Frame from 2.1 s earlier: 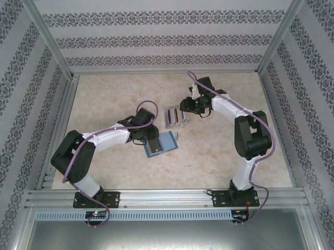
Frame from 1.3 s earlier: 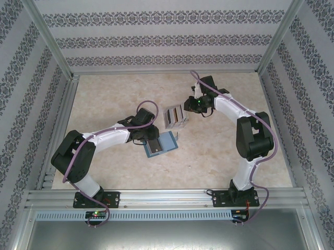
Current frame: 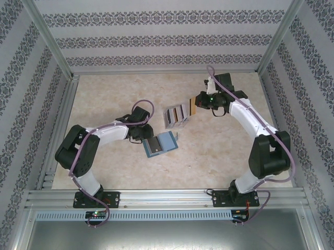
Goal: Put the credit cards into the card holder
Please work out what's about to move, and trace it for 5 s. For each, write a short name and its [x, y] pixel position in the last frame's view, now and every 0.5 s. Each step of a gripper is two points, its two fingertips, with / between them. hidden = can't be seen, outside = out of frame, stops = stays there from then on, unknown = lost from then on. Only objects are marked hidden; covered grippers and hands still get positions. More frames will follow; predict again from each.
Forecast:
blue folding card holder: [160, 144] [160, 144] [160, 145] [159, 145] [159, 144] [162, 146] [169, 148] [175, 151] [169, 155] stops
orange credit card with black stripe: [193, 106] [187, 136] [184, 143] [183, 148] [184, 146] [185, 144] [186, 142] [186, 140] [178, 140] [181, 128] [175, 125]
robot's left gripper: [147, 135]/[151, 134] [146, 136]/[149, 135] [140, 147]/[143, 146] [141, 154]/[144, 153] [141, 142]/[145, 142] [149, 147]/[153, 147] [161, 161]/[164, 160] [170, 162]/[175, 161] [162, 152]/[168, 151] [159, 141]/[167, 139] [167, 133]/[172, 130]
robot's right gripper: [195, 103]/[196, 103] [190, 131]/[191, 131] [185, 149]/[185, 149] [186, 144]/[186, 144] [187, 142]/[187, 142] [191, 142]/[191, 142] [192, 142]/[193, 142] [193, 137]/[193, 137] [180, 136]/[181, 136] [184, 124]/[184, 124] [179, 121]/[180, 122]

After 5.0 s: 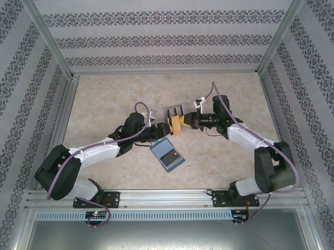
blue folding card holder: [168, 155] [168, 155] [168, 155] [168, 155] [168, 155] [168, 155] [168, 155] [167, 154] [164, 152] [160, 151] [159, 151]
orange credit card with black stripe: [175, 125] [171, 124] [171, 124] [172, 124] [172, 124] [176, 126] [178, 129] [177, 132] [171, 142] [166, 150] [163, 150]
robot's left gripper: [167, 132]/[172, 130] [170, 125]/[170, 125] [170, 124]/[170, 124] [171, 123]/[171, 123] [168, 124]/[171, 122] [152, 133]/[159, 132] [153, 137]/[160, 137] [156, 138]/[156, 138] [143, 145]/[143, 145] [138, 153]/[138, 153] [138, 153]/[138, 153]
robot's right gripper: [179, 121]/[179, 122] [176, 122]/[177, 124] [173, 123]/[174, 125] [173, 123]/[173, 124] [173, 122]/[173, 122] [180, 127]/[180, 127] [180, 129]/[181, 130] [180, 130]/[181, 130] [172, 142]/[172, 142] [168, 149]/[169, 149] [164, 150]/[165, 150]

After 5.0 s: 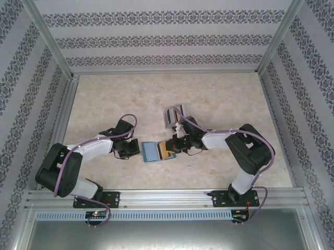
orange credit card with black stripe: [163, 150] [163, 148] [161, 149] [159, 149] [157, 149] [157, 149] [155, 150] stops
robot's left gripper: [138, 153]/[138, 153] [138, 153]/[138, 153] [138, 153]/[138, 153] [138, 153]/[138, 153] [130, 154]/[137, 152] [123, 147]/[131, 144] [131, 155]/[136, 153] [135, 155]/[136, 154] stops
robot's right gripper: [164, 150]/[165, 150] [164, 148]/[164, 148] [163, 149]/[163, 149] [160, 149]/[161, 149] [159, 149]/[159, 149] [159, 149]/[159, 150] [157, 150]/[157, 150] [153, 150]/[154, 150] [155, 151]/[159, 151] [160, 152]/[163, 151] [158, 151]/[159, 151]

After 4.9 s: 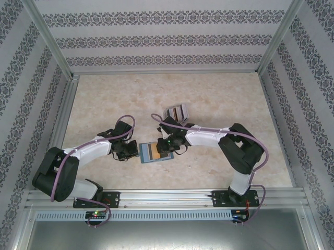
orange credit card with black stripe: [154, 151] [149, 152] [150, 150] [150, 149] [151, 148] [149, 149] [147, 149] [147, 149] [147, 149] [150, 146] [149, 145]
robot's left gripper: [136, 155]/[137, 155] [137, 155]/[138, 155] [137, 154]/[137, 154] [138, 147]/[138, 147] [142, 143]/[142, 143] [144, 142]/[144, 141] [141, 142]/[144, 141] [128, 154]/[139, 150] [134, 149]/[135, 149] [139, 142]/[140, 142] [141, 140]/[141, 140]
robot's right gripper: [159, 151]/[160, 151] [153, 152]/[155, 151] [153, 151]/[156, 151] [151, 150]/[156, 149] [148, 148]/[156, 149] [147, 147]/[156, 149] [147, 148]/[156, 149] [148, 149]/[157, 150] [148, 149]/[157, 150] [148, 150]/[157, 151] [145, 146]/[154, 148]

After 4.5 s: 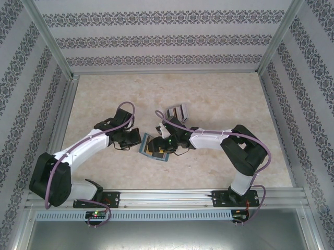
robot's right gripper: [148, 150]/[157, 151] [145, 146]/[154, 148] [145, 147]/[153, 148] [147, 147]/[153, 148] [152, 149]/[157, 150] [149, 146]/[156, 148] [146, 146]/[154, 148] stops

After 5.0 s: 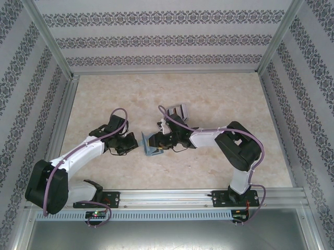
robot's left gripper: [137, 147]/[137, 147] [137, 147]/[137, 147] [134, 149]/[135, 149] [133, 152]/[133, 152] [132, 153]/[133, 153] [132, 156]/[132, 156] stops
robot's right gripper: [148, 145]/[153, 146] [147, 144]/[153, 146] [147, 142]/[152, 143] [155, 142]/[162, 142] [151, 145]/[159, 144] [144, 147]/[152, 146] [135, 148]/[141, 148] [151, 141]/[159, 140] [151, 146]/[160, 144] [145, 147]/[153, 145] [137, 150]/[145, 149]

